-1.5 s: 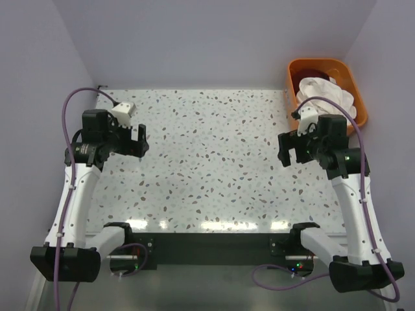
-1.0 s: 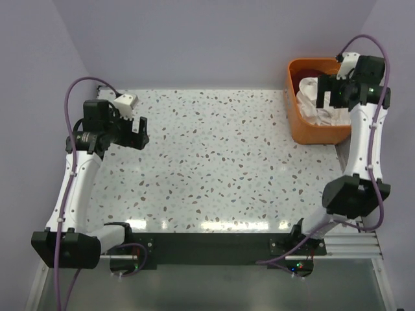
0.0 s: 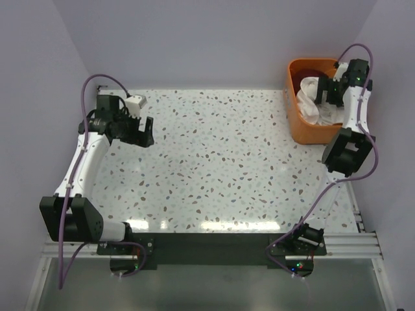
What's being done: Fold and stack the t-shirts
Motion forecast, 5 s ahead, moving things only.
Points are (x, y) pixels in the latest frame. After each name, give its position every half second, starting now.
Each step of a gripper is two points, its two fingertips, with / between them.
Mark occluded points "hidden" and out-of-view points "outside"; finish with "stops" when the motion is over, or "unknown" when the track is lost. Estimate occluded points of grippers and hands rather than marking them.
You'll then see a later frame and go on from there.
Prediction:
white t-shirt: (324, 102) (316, 85) (308, 68) (274, 86) (194, 162) (191, 165) (191, 165) (188, 164) (184, 166) (184, 174) (184, 176)
robot's left gripper: (133, 136)/(153, 141) (134, 134)/(154, 139) (132, 130)/(153, 134) (124, 119)/(145, 122) (127, 121)/(146, 123) (156, 146)/(170, 153) (158, 153)/(167, 157) (151, 152)/(151, 152) (121, 187)/(121, 187) (133, 124)/(148, 132) (167, 136)/(170, 143)
robot's right gripper: (316, 102)/(336, 104) (334, 91)/(334, 91) (350, 42)/(352, 42) (305, 5)/(307, 5) (216, 108)/(230, 95) (234, 167)/(247, 159) (236, 161)/(245, 156) (244, 159)/(244, 159) (263, 164)/(263, 164) (267, 169)/(267, 169) (268, 166)/(268, 166)

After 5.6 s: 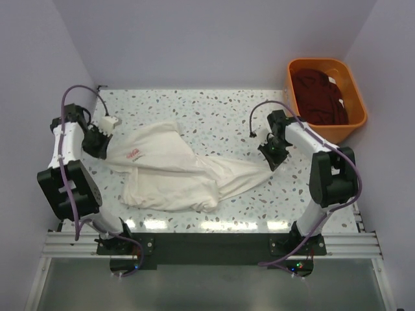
white t-shirt: (178, 173) (174, 185) (175, 185) (177, 184) (181, 184) (179, 187) (178, 188) (178, 188) (178, 188) (178, 188) (178, 182)
robot's left gripper: (106, 158)/(106, 158) (93, 174)/(103, 176) (147, 122)/(159, 127) (159, 133)/(159, 133) (127, 190)/(130, 195) (124, 154)/(132, 159) (132, 162)/(140, 162) (138, 164)/(145, 162) (141, 158)/(145, 157) (143, 159)/(144, 159) (138, 136)/(138, 136)
robot's right gripper: (272, 169)/(272, 169) (275, 179)/(275, 179) (273, 173)/(273, 173) (276, 162)/(276, 162) (277, 179)/(277, 179) (274, 188)/(274, 188) (274, 188)/(274, 188) (273, 186)/(273, 186) (273, 183)/(273, 183) (273, 182)/(273, 182) (274, 170)/(274, 170)

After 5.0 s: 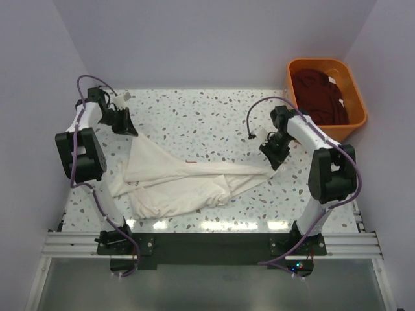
white t-shirt: (178, 181) (178, 181) (178, 181) (176, 158) (173, 118) (167, 80) (179, 104) (192, 131) (196, 145) (201, 152) (203, 155)
robot's left gripper: (138, 135)/(138, 135) (138, 133)/(138, 133) (138, 132)/(138, 132) (137, 130)/(137, 130) (94, 66)/(94, 66) (23, 35)/(23, 35) (10, 29)/(10, 29) (59, 39)/(59, 39) (123, 100)/(123, 100) (126, 78)/(132, 78) (128, 115)/(137, 118)
robot's right gripper: (274, 169)/(274, 169) (269, 174)/(275, 167) (270, 179)/(273, 174) (272, 172)/(272, 172) (276, 94)/(276, 94) (300, 59)/(300, 59) (363, 56)/(363, 56) (302, 53)/(302, 53) (257, 97)/(257, 97) (254, 96)/(263, 86) (259, 112)/(269, 99)

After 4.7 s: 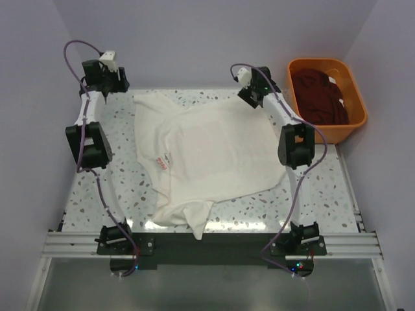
robot's left gripper: (116, 83)/(129, 83) (149, 155)/(154, 158) (142, 166)/(145, 166) (122, 151)/(129, 154) (149, 160)/(154, 166) stops
robot's right gripper: (255, 99)/(267, 85) (264, 142)/(269, 135) (270, 165)/(273, 160) (266, 159)/(270, 155) (277, 174)/(288, 171) (271, 177)/(273, 177) (245, 153)/(249, 153) (251, 154)/(258, 153) (256, 159)/(263, 158) (239, 153)/(249, 152) (247, 155)/(253, 154)

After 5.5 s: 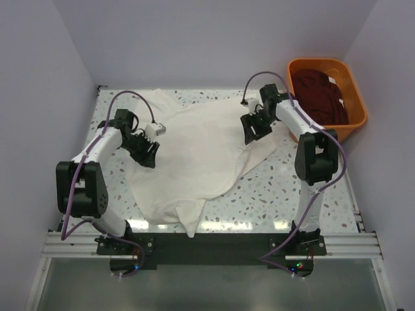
white t-shirt: (195, 152) (195, 152) (195, 152) (195, 152) (200, 156) (204, 158) (206, 149) (204, 134) stops
robot's left gripper: (149, 161)/(155, 167) (149, 162)/(155, 168) (149, 163)/(155, 168) (145, 164)/(151, 168) (137, 168)/(144, 172) (133, 170)/(140, 173) (136, 159)/(138, 160) (136, 135)/(143, 138) (138, 157)/(144, 160) (136, 158)/(142, 160) (134, 158)/(141, 160)
robot's right gripper: (245, 144)/(254, 140) (241, 151)/(247, 145) (244, 150)/(247, 145) (251, 152)/(251, 152) (292, 178)/(292, 178) (282, 167)/(286, 159) (266, 162)/(267, 160) (252, 141)/(257, 136) (197, 184)/(197, 176) (183, 199)/(183, 192) (182, 194)/(182, 194)

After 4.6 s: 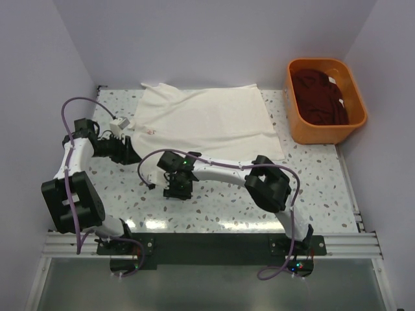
white t-shirt: (203, 132) (203, 132) (204, 127) (204, 127) (204, 127) (204, 127) (204, 127) (205, 132) (203, 144) (203, 145) (202, 152)
robot's left gripper: (135, 158)/(142, 160) (134, 158)/(141, 161) (146, 159)/(150, 163) (170, 162)/(172, 171) (178, 165)/(177, 177) (180, 158)/(180, 167) (186, 157)/(186, 157) (171, 167)/(171, 167) (163, 198)/(160, 209) (160, 168)/(163, 173) (151, 172)/(155, 174)
robot's right gripper: (183, 199)/(183, 192) (185, 189)/(185, 189) (201, 148)/(201, 148) (201, 151)/(201, 151) (201, 150)/(201, 150) (202, 150)/(202, 150) (202, 150)/(202, 150) (210, 169)/(210, 169) (214, 214)/(215, 205) (248, 167)/(250, 165) (269, 173)/(269, 172)

